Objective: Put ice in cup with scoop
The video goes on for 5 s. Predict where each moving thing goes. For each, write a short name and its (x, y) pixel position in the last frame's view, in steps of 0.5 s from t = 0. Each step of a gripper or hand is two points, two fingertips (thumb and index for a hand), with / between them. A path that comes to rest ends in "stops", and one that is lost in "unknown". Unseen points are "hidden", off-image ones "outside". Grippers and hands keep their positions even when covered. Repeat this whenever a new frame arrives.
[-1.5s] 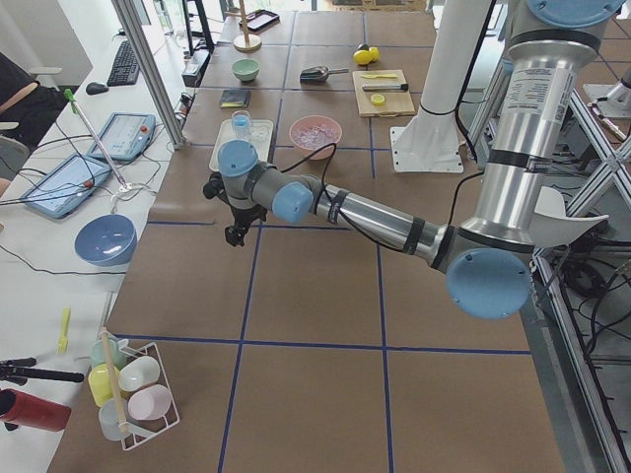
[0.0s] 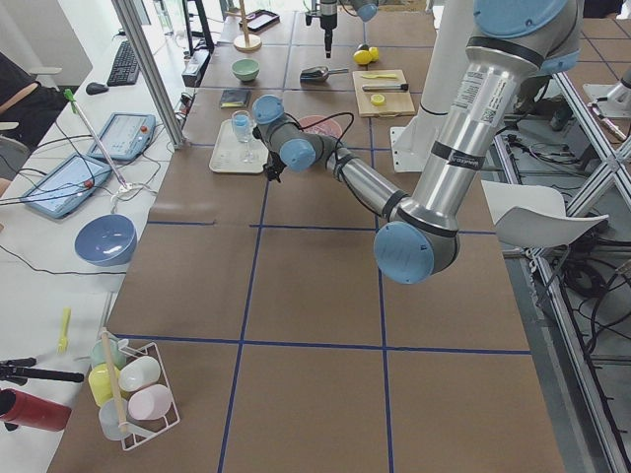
metal scoop: (319, 74) (319, 74) (319, 74) (319, 74) (319, 74) (310, 66) (297, 54) (288, 46) (287, 48) (287, 48) (291, 52)
hand on the right: outside outside (43, 17)/(52, 20) (52, 44)/(61, 46) (63, 77)/(71, 79) (68, 91)/(75, 92) stops
robot's left gripper: (279, 181)/(301, 166) (281, 179)/(303, 165) (281, 179)/(303, 165) (281, 179)/(302, 164) (281, 178)/(302, 164) (281, 176)/(303, 162) (281, 175)/(303, 161) (281, 174)/(303, 160) (279, 169)/(301, 157) stops
robot's right gripper: (328, 58)/(329, 50) (335, 72)/(334, 62) (338, 77)/(336, 67) (339, 77)/(338, 70) (339, 76)/(338, 73) (334, 71)/(333, 69) (314, 56)/(314, 55) (309, 53)/(308, 51) (308, 54)/(307, 51) (307, 51)/(304, 48) (309, 48)/(305, 46)

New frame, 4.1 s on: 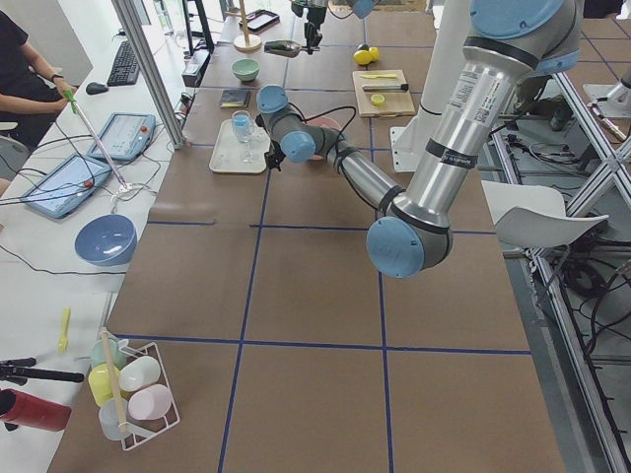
metal scoop: (287, 48) (287, 47) (292, 54) (297, 61) (302, 68) (308, 74) (311, 81) (314, 87) (315, 92) (316, 96) (317, 106)
hand on the left: (67, 100)/(72, 103) (67, 100)/(72, 103) (67, 100)/(72, 103) (67, 100)/(72, 103) (67, 100)/(72, 103) (67, 100)/(72, 103) (51, 107)/(56, 113) (29, 117)/(35, 125) (13, 121)/(19, 130) (8, 113)/(12, 119) (6, 105)/(10, 110)
robot's left gripper: (278, 168)/(301, 156) (281, 167)/(304, 159) (282, 167)/(306, 162) (299, 168)/(322, 164) (310, 165)/(333, 161) stops
robot's right gripper: (309, 54)/(306, 52) (307, 50)/(304, 47) (310, 48)/(306, 45) (316, 50)/(312, 47) (321, 55)/(317, 52) (323, 59)/(319, 57) (324, 61)/(319, 59) (325, 64)/(321, 61) (327, 66)/(322, 65) (325, 67)/(320, 66) (324, 71)/(319, 70)

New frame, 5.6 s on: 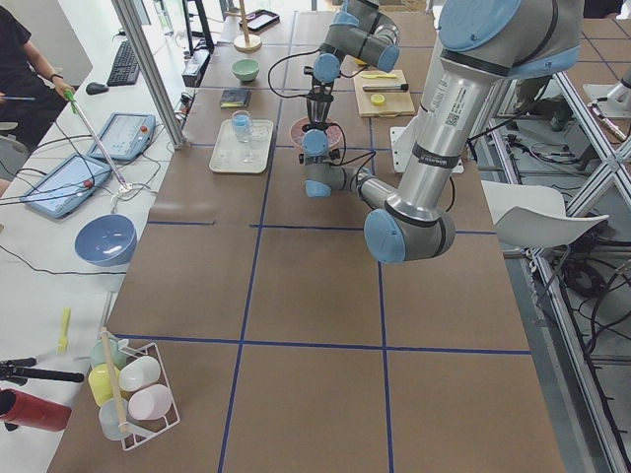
metal scoop: (318, 117) (319, 121) (319, 125) (318, 127) (316, 128) (316, 124) (316, 121) (314, 120) (312, 116) (309, 110) (305, 104)
hand on the left: (4, 95)/(7, 100) (36, 95)/(40, 99) (65, 95)/(71, 98) (66, 90)/(74, 92) (67, 86)/(76, 87) stops
hand on the right: (65, 96)/(74, 97) (70, 88)/(79, 88) (74, 82)/(83, 81) stops
robot's right gripper: (323, 73)/(318, 73) (324, 77)/(319, 77) (323, 81)/(318, 80) (321, 86)/(316, 86) (319, 92)/(314, 92) (318, 97)/(313, 97) (316, 101)/(311, 100) (314, 106)/(309, 105) (313, 110)/(309, 109) (311, 109)/(306, 108) (308, 97)/(303, 96)

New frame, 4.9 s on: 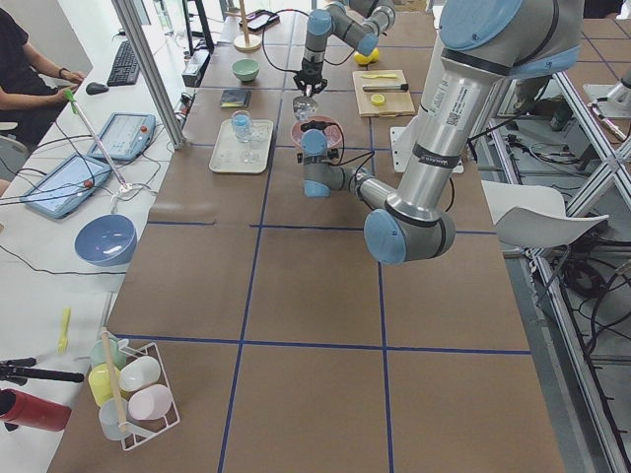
metal scoop: (306, 105) (298, 90) (287, 81) (276, 72) (270, 75) (266, 86) (262, 97) (260, 98) (257, 95) stops
robot's left gripper: (306, 161)/(329, 158) (294, 167)/(317, 163) (275, 186)/(299, 180) (245, 207)/(269, 196) (226, 211)/(249, 194) (220, 219)/(243, 200) (218, 234)/(241, 213) (218, 237)/(242, 217) stops
robot's right gripper: (309, 98)/(304, 97) (304, 86)/(299, 84) (300, 77)/(296, 75) (297, 70)/(293, 67) (292, 73)/(289, 70) (287, 83)/(284, 80) (287, 93)/(284, 90) (284, 93)/(282, 90) (282, 83)/(279, 80) (281, 76)/(278, 73) (280, 73)/(277, 71)

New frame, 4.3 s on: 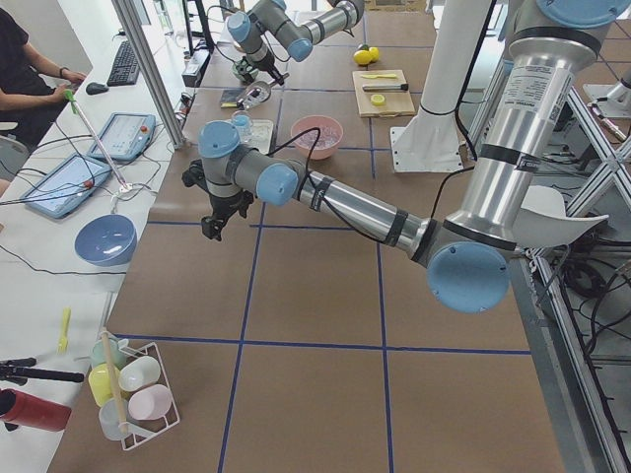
metal scoop: (256, 94) (256, 93) (256, 92) (256, 91) (256, 91) (256, 90) (258, 85) (261, 79) (263, 69) (266, 58) (274, 48)
robot's right gripper: (281, 80)/(278, 77) (281, 75)/(278, 72) (279, 72)/(275, 69) (278, 70)/(274, 68) (278, 69)/(274, 67) (278, 66)/(274, 63) (275, 57)/(271, 55) (273, 49)/(268, 47) (277, 51)/(272, 49) (283, 42)/(279, 39) (292, 26)/(288, 23)

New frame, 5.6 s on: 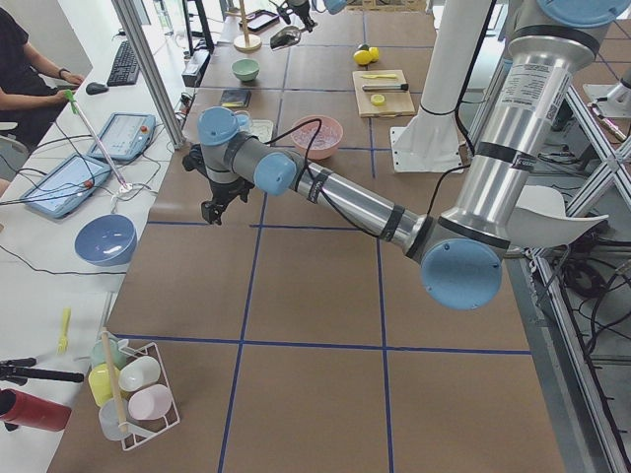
metal scoop: (287, 36) (294, 43) (301, 49) (308, 55) (315, 59) (321, 63) stops
hand on the left: (67, 91)/(75, 92) outside outside outside outside (69, 102)/(75, 106) stops
hand on the right: (75, 82)/(83, 82) (77, 80)/(85, 80) (79, 79)/(87, 78) (81, 78)/(89, 76) (82, 75)/(90, 74) (84, 72)/(91, 72) (82, 75)/(90, 76) stops
robot's left gripper: (219, 223)/(243, 202) (220, 224)/(244, 204) (235, 263)/(256, 240) (234, 285)/(256, 262) (232, 285)/(255, 262) (232, 285)/(255, 262) (232, 285)/(254, 262) (231, 285)/(254, 262) (232, 288)/(254, 264) (240, 317)/(260, 288) (262, 359)/(275, 324)
robot's right gripper: (309, 31)/(307, 28) (321, 39)/(319, 36) (325, 46)/(324, 44) (330, 62)/(330, 60) (337, 67)/(337, 64) (340, 68)/(340, 66) (338, 69)/(339, 61) (320, 60)/(323, 48) (302, 32)/(306, 22) (307, 15)/(307, 7) (318, 8)/(318, 2)

